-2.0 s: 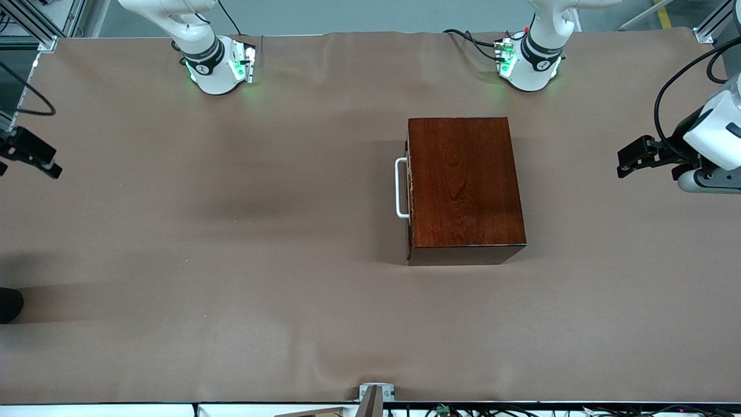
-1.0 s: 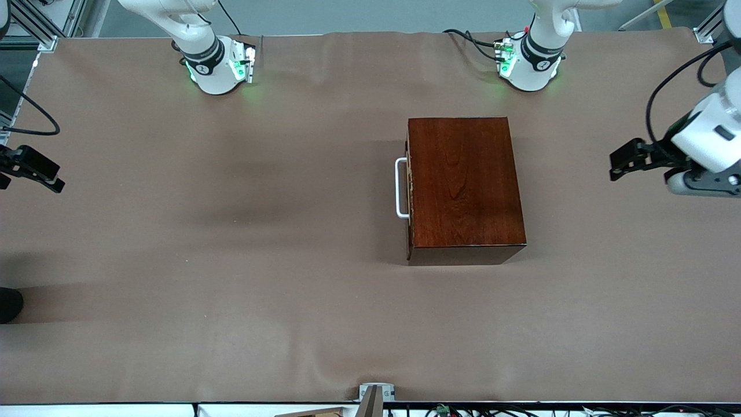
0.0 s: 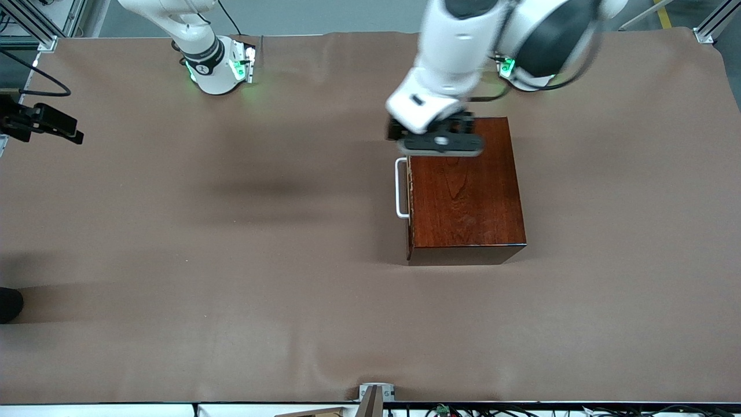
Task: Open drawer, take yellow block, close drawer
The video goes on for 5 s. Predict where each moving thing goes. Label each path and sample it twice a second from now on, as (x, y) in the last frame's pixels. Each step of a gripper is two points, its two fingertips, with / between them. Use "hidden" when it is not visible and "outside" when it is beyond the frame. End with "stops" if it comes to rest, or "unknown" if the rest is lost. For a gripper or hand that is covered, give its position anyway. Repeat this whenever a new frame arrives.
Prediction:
wooden drawer with white handle: (449, 190) (449, 190) (449, 190) (449, 190) (449, 190) (449, 190) (449, 190) (443, 190) (433, 190) (423, 190) (413, 190)
robot's left gripper: (402, 148)/(445, 149) (349, 151)/(387, 151) (352, 172)/(386, 171) (361, 181)/(393, 182) (368, 185)/(399, 185) (371, 187)/(401, 187) (368, 188)/(399, 188) (364, 190)/(395, 190) (354, 191)/(385, 191) (340, 188)/(372, 189) (330, 187)/(362, 188)
robot's right gripper: (32, 137)/(80, 139) (30, 137)/(79, 139) (11, 170)/(62, 173) (12, 221)/(63, 223) (13, 232)/(63, 235) (16, 226)/(66, 228) (25, 181)/(74, 184) (39, 156)/(85, 157) (43, 156)/(89, 156) (60, 159)/(106, 157) (91, 197)/(134, 195)

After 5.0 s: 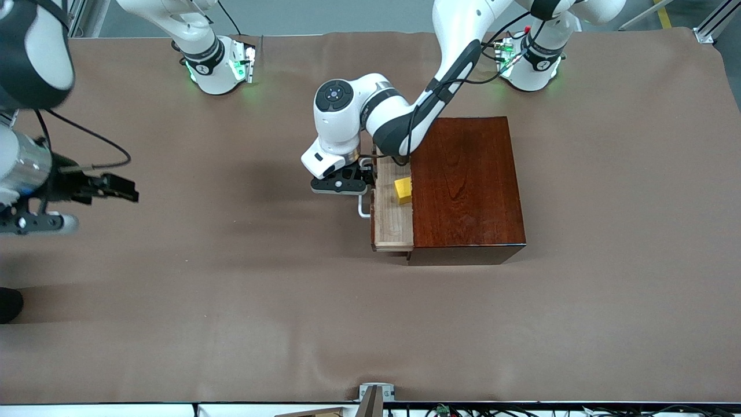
wooden drawer with white handle: (412, 190) (404, 190) (392, 190) stops
yellow block: (405, 190) (397, 190) (387, 190) stops
robot's left gripper: (329, 187)/(362, 188) (322, 187)/(354, 189) (309, 185)/(342, 189) (300, 184)/(334, 187) (374, 186)/(417, 184) (539, 180)/(590, 185) (582, 177)/(632, 183) (584, 176)/(634, 184) (581, 175)/(630, 183) stops
robot's right gripper: (92, 199)/(135, 197) (99, 239)/(139, 239) (86, 266)/(127, 267) (91, 268)/(129, 273) (115, 236)/(148, 250) (169, 215)/(198, 237) (248, 188)/(274, 216) (325, 178)/(343, 208) (357, 181)/(367, 212) (373, 171)/(380, 202) (376, 169)/(384, 200)

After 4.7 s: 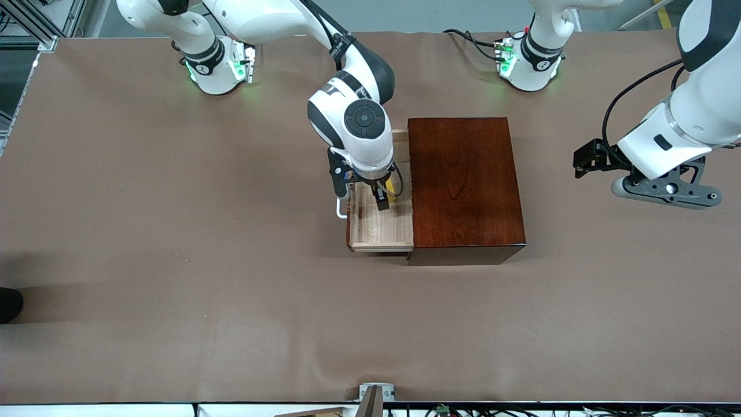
yellow block: (383, 190) (379, 191) (374, 192) (359, 198) (291, 227) (220, 249) (170, 263) (148, 267) (155, 272) (165, 276) (168, 278)
robot's left gripper: (579, 174)/(628, 183) (573, 173)/(623, 182) (573, 173)/(622, 182) (572, 172)/(621, 182) (566, 170)/(614, 181) (505, 144)/(551, 164) (408, 90)/(443, 120) (339, 120)/(358, 155) (324, 142)/(329, 175) (336, 160)/(335, 189) (345, 170)/(342, 200)
robot's right gripper: (374, 171)/(381, 202) (381, 172)/(389, 200) (382, 183)/(386, 200) (370, 183)/(375, 202) (302, 204)/(311, 223) (216, 238)/(230, 254) (163, 252)/(182, 259) (138, 258)/(159, 260) (147, 263)/(165, 266) (157, 270)/(174, 273) (154, 271)/(179, 275)

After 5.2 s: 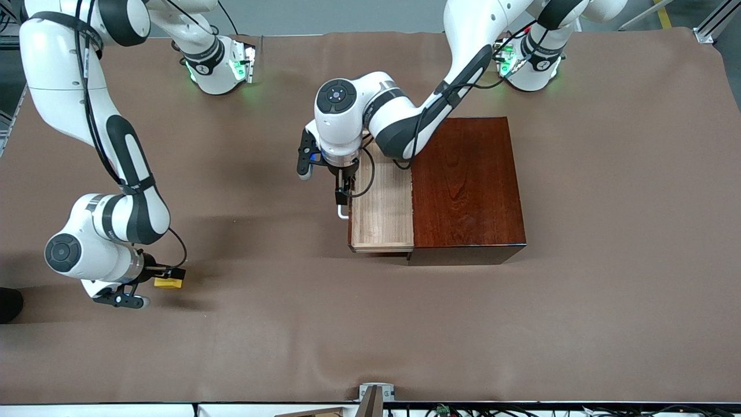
wooden drawer with white handle: (393, 190) (420, 190) (442, 190) (449, 190) stops
robot's left gripper: (346, 171)/(344, 201) (366, 172)/(365, 202) (400, 176)/(398, 208) (406, 178)/(403, 209) (377, 182)/(387, 210) (387, 160)/(418, 182) (461, 162)/(510, 163) (561, 175)/(610, 170) (588, 171)/(634, 166) (596, 169)/(643, 169) (600, 168)/(648, 169)
robot's right gripper: (151, 270)/(181, 275) (134, 264)/(166, 267) (104, 224)/(140, 225) (78, 168)/(121, 165) (61, 156)/(107, 153) (48, 152)/(95, 150) (38, 157)/(87, 155) (30, 162)/(80, 161) stops

